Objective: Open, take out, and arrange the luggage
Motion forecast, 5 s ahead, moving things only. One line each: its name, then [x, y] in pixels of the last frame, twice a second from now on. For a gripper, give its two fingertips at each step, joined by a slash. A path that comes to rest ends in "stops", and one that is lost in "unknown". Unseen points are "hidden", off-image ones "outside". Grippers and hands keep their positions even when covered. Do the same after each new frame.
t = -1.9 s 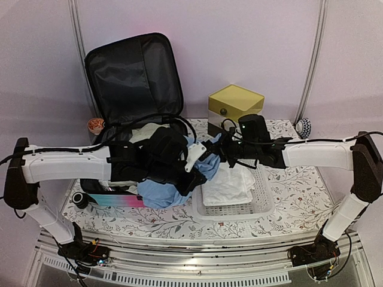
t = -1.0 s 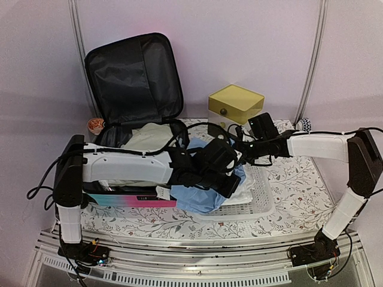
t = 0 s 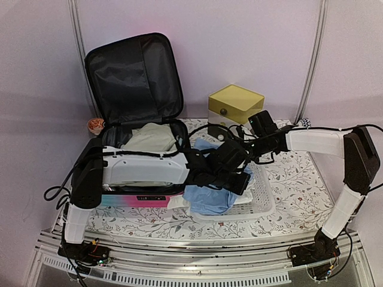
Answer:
light blue garment: [215, 177] [220, 176] [224, 178] [226, 178] [228, 178] [230, 179] stops
robot's left gripper: [245, 184]/[245, 184] [248, 181]/[248, 181] [251, 182]/[251, 182] [249, 182]/[254, 183] [247, 183]/[271, 193] [231, 149]/[259, 159] [183, 137]/[211, 144] [197, 150]/[202, 152] [212, 156]/[212, 156] [208, 164]/[208, 164] [208, 161]/[208, 161]
robot's right gripper: [230, 158]/[231, 158] [229, 156]/[230, 157] [231, 158]/[232, 158] [231, 156]/[232, 156] [229, 149]/[240, 150] [239, 135]/[258, 137] [230, 143]/[249, 143] [233, 155]/[236, 155] [232, 157]/[233, 157] [243, 152]/[244, 152] [247, 158]/[248, 158]

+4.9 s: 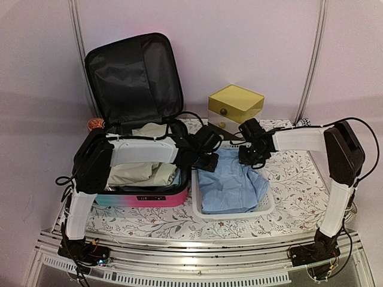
robot's left gripper: [208, 161]/[208, 161] [198, 142]/[198, 142] [162, 147]/[163, 147] [141, 152]/[153, 156] [140, 156]/[159, 163] [146, 165]/[167, 176] [150, 169]/[163, 177] [149, 166]/[150, 166] [145, 158]/[145, 158] [148, 159]/[149, 159] [156, 159]/[156, 159]
robot's right gripper: [247, 159]/[247, 159] [244, 155]/[245, 154] [254, 187]/[255, 186] [253, 175]/[255, 175] [246, 164]/[250, 164] [243, 163]/[247, 163] [243, 164]/[247, 164] [242, 164]/[246, 164] [240, 163]/[243, 163] [235, 162]/[239, 162] [209, 152]/[227, 160]

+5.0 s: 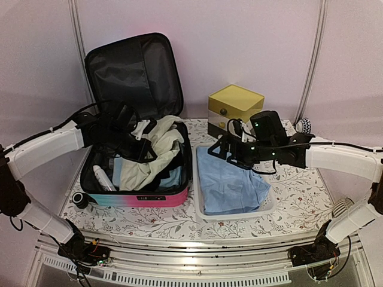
cream garment: [151, 154] [165, 156] [172, 158] [175, 159] [183, 161] [196, 164] [211, 172] [221, 174] [225, 174] [228, 174] [230, 173]
robot's left gripper: [156, 159]/[156, 159] [174, 168]/[174, 168] [181, 172]/[182, 172] [185, 173]/[185, 174] [192, 176]/[193, 176] [217, 178]/[218, 178] [240, 188]/[241, 188] [246, 192]/[247, 192] [249, 194]/[250, 194] [252, 193]/[253, 194] [256, 189]/[257, 189]
robot's right gripper: [209, 152]/[227, 160] [190, 144]/[202, 162] [186, 138]/[195, 159] [189, 144]/[194, 157] [199, 154]/[200, 155] [216, 157]/[217, 158] [233, 168]/[234, 169] [240, 172]/[241, 173] [244, 174]/[245, 175] [247, 173]/[248, 174] [251, 168]/[252, 169]

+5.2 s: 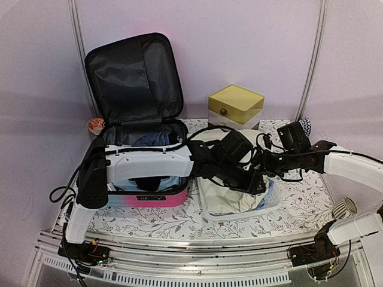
robot's left gripper: [252, 188]/[265, 190] [246, 165]/[267, 170] [205, 154]/[225, 157] [184, 146]/[208, 151] [159, 138]/[183, 140] [138, 135]/[162, 136] [135, 140]/[157, 140] [134, 145]/[156, 144] stops
robot's right gripper: [252, 168]/[253, 169] [252, 169]/[254, 170] [254, 172]/[256, 172] [257, 160]/[267, 163] [235, 143]/[246, 146] [244, 131]/[253, 133] [214, 147]/[215, 147] [217, 166]/[217, 166] [236, 153]/[236, 153] [238, 159]/[239, 159] [246, 147]/[246, 147]

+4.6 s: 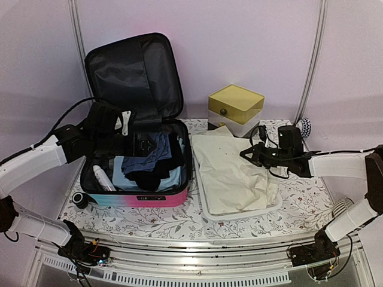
navy printed shirt: [146, 154] [146, 154] [146, 154] [146, 154] [146, 154] [146, 154] [146, 154] [146, 154] [145, 153] [146, 152] [157, 155]
robot's left gripper: [134, 145]/[155, 145] [131, 146]/[153, 146] [120, 148]/[141, 146] [118, 153]/[138, 152] [132, 154]/[152, 156] [144, 154]/[159, 158] [144, 158]/[159, 163] [148, 159]/[155, 162] [151, 156]/[151, 156] [152, 153]/[153, 153] [163, 154]/[163, 154]
robot's right gripper: [241, 154]/[241, 154] [245, 144]/[245, 144] [221, 152]/[221, 152] [219, 163]/[219, 163] [230, 143]/[230, 144] [234, 144]/[235, 145] [234, 147]/[235, 147] [234, 147]/[235, 147] [234, 147]/[235, 147] [235, 149]/[235, 149] [225, 152]/[234, 157]

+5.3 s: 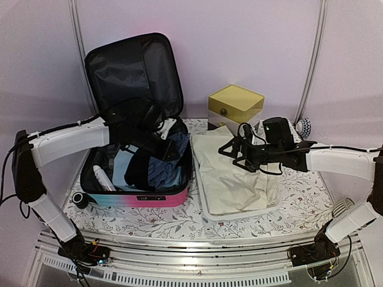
navy printed shirt: [167, 160] [197, 169] [224, 176] [232, 178] [236, 178] stops
robot's left gripper: [178, 157]/[178, 157] [211, 168]/[211, 169] [244, 179]/[244, 180] [252, 183]/[252, 183] [243, 180]/[257, 189] [218, 148]/[241, 159] [159, 136]/[181, 141] [137, 146]/[159, 149] [131, 150]/[153, 154] [118, 149]/[141, 150] [112, 147]/[136, 148]
robot's right gripper: [219, 151]/[233, 162] [237, 143]/[250, 157] [250, 148]/[264, 161] [253, 152]/[267, 162] [255, 150]/[268, 160] [252, 142]/[261, 150] [224, 149]/[224, 149] [210, 160]/[210, 160] [218, 151]/[218, 152] [233, 63]/[237, 87] [238, 67]/[246, 95]

